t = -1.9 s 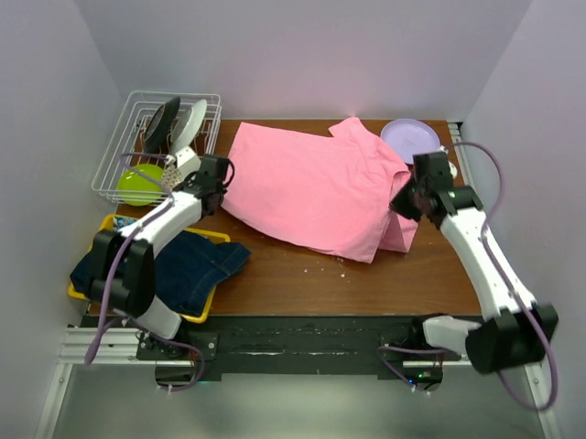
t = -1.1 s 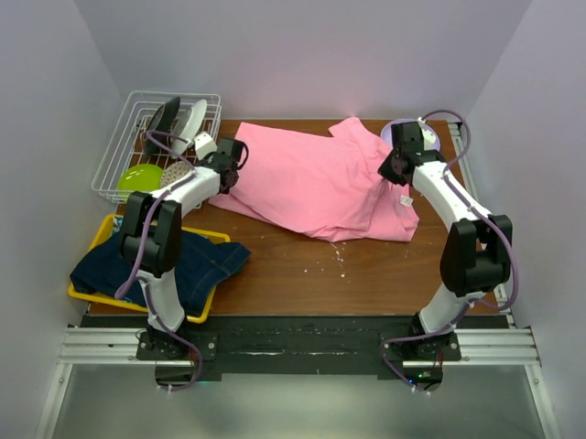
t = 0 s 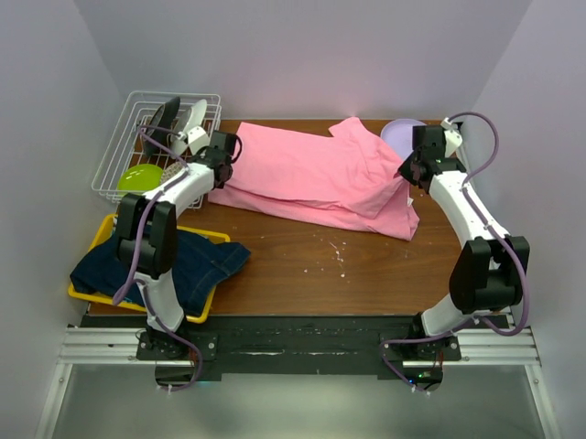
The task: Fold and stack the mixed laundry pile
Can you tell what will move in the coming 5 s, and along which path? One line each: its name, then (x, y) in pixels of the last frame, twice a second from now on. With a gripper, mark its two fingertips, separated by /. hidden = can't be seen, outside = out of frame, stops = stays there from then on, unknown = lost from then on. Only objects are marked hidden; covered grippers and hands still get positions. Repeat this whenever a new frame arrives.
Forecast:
robot's left gripper: (213, 175)/(213, 175) (219, 172)/(219, 172) (220, 170)/(220, 170) (218, 170)/(218, 170) (221, 170)/(221, 170) (219, 167)/(234, 161) (234, 158)/(253, 151) (252, 178)/(271, 172) stops
robot's right gripper: (408, 173)/(408, 173) (414, 179)/(414, 179) (420, 182)/(420, 182) (421, 181)/(421, 181) (422, 185)/(422, 185) (407, 174)/(414, 180) (389, 169)/(404, 179) (371, 206)/(381, 213) (370, 206)/(373, 209) (369, 192)/(369, 192) (363, 184)/(364, 186)

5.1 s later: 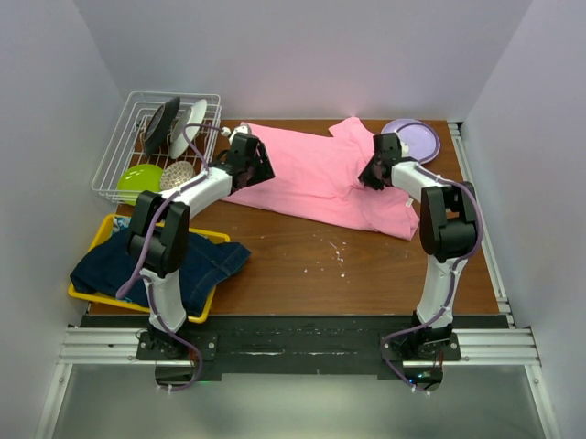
pink t-shirt: (320, 177) (320, 177) (320, 177) (320, 177) (320, 177) (320, 177) (320, 177) (323, 179) (337, 191) (349, 201) (351, 202)
robot's left gripper: (253, 179)/(271, 173) (253, 177)/(272, 171) (252, 184)/(270, 177) (250, 190)/(265, 180) (248, 194)/(262, 183) (246, 197)/(261, 186) (246, 197)/(260, 186) (245, 197)/(260, 186) (235, 198)/(251, 185) (227, 206)/(243, 194) (235, 212)/(245, 204)
robot's right gripper: (361, 180)/(365, 183) (353, 170)/(360, 175) (384, 169)/(393, 176) (407, 228)/(415, 235) (409, 228)/(409, 229) (416, 220)/(422, 224) (410, 216)/(430, 231) (409, 223)/(415, 227) (433, 243)/(434, 244) (442, 268)/(443, 269) (442, 267)/(443, 268)

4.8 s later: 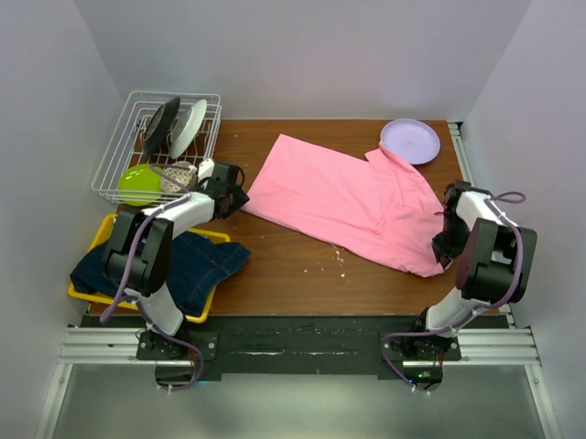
pink t-shirt: (351, 202) (349, 202) (339, 205) (332, 213) stops
robot's left gripper: (232, 208)/(243, 200) (243, 208)/(244, 207) (222, 212)/(222, 212) (202, 224)/(208, 217) (218, 179)/(239, 166) (239, 157)/(261, 150) (237, 151)/(258, 145) (239, 153)/(260, 147) (239, 153)/(259, 147) (240, 146)/(257, 142) (244, 147)/(256, 145)
robot's right gripper: (442, 267)/(443, 267) (441, 266)/(442, 267) (432, 262)/(432, 263) (417, 265)/(427, 275) (427, 181)/(441, 194) (379, 137)/(389, 140) (382, 136)/(392, 139) (381, 143)/(390, 145) (385, 139)/(385, 139) (387, 144)/(387, 144) (398, 122)/(398, 122)

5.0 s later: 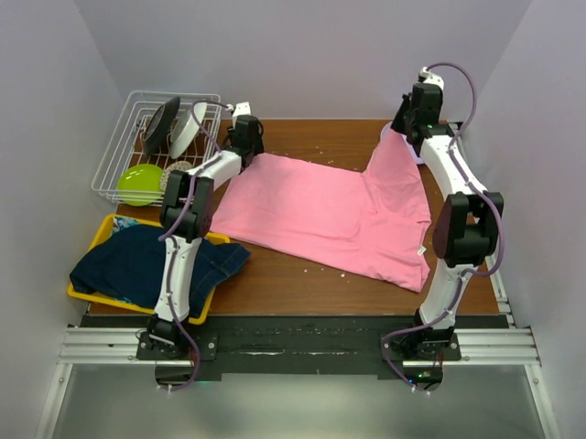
pink t-shirt: (331, 214) (331, 215) (331, 215) (331, 215) (331, 215) (330, 216) (326, 217) (322, 223) (322, 227) stops
robot's left gripper: (244, 146)/(256, 144) (243, 146)/(254, 144) (246, 145)/(254, 142) (241, 148)/(250, 144) (247, 146)/(247, 146) (247, 146)/(247, 146) (241, 140)/(241, 140) (232, 147)/(232, 147) (228, 153)/(228, 153) (227, 166)/(227, 166) (222, 180)/(224, 179)
robot's right gripper: (398, 121)/(398, 121) (397, 132)/(397, 132) (397, 131)/(397, 131) (398, 132)/(398, 132) (401, 131)/(401, 131) (414, 153)/(414, 153) (427, 187)/(427, 187) (435, 219)/(435, 219) (433, 228)/(433, 228) (441, 231)/(441, 231) (427, 249)/(431, 255)

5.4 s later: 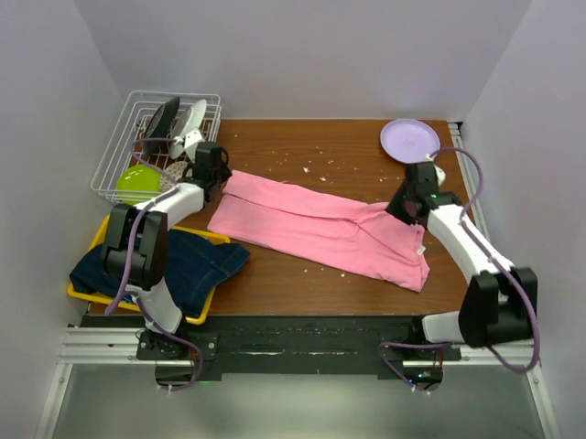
robot's left gripper: (214, 174)/(223, 168) (224, 170)/(232, 166) (226, 172)/(234, 168) (226, 171)/(234, 166) (226, 171)/(234, 167) (227, 174)/(235, 171) (228, 176)/(236, 172) (230, 173)/(238, 169) (232, 173)/(240, 169) (237, 169)/(245, 165) (241, 173)/(248, 169)
robot's right gripper: (391, 211)/(397, 215) (381, 211)/(387, 214) (382, 208)/(389, 212) (387, 212)/(387, 212) (385, 224)/(385, 224) (365, 239)/(365, 239) (351, 248)/(351, 248) (354, 250)/(354, 250) (364, 248)/(367, 249) (416, 193)/(425, 202) (421, 202)/(429, 212)

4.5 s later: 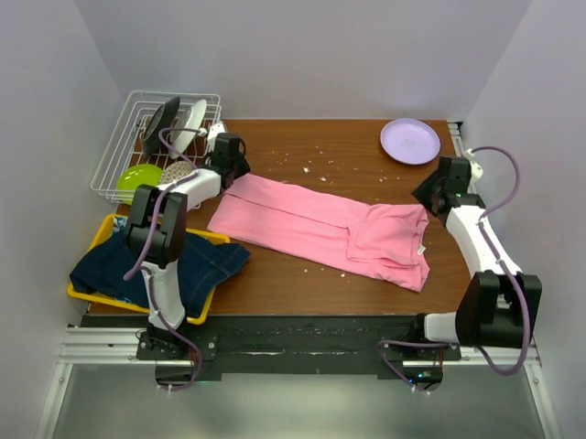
pink t-shirt: (323, 230) (323, 230) (324, 230) (335, 227) (351, 222) stops
robot's left gripper: (237, 169)/(245, 165) (241, 173)/(248, 169) (242, 175)/(249, 171) (243, 170)/(250, 167) (244, 163)/(252, 159) (242, 168)/(253, 163) (245, 171)/(256, 167) (246, 171)/(257, 167) (237, 167)/(250, 163) (224, 157)/(237, 152) (224, 157)/(237, 152)
robot's right gripper: (416, 193)/(425, 202) (421, 202)/(429, 212) (422, 206)/(422, 206) (440, 200)/(440, 200) (456, 183)/(462, 193) (412, 181)/(420, 188) (376, 223)/(384, 227) (358, 228)/(364, 230) (266, 211)/(273, 212) (237, 219)/(243, 219) (236, 224)/(245, 223)

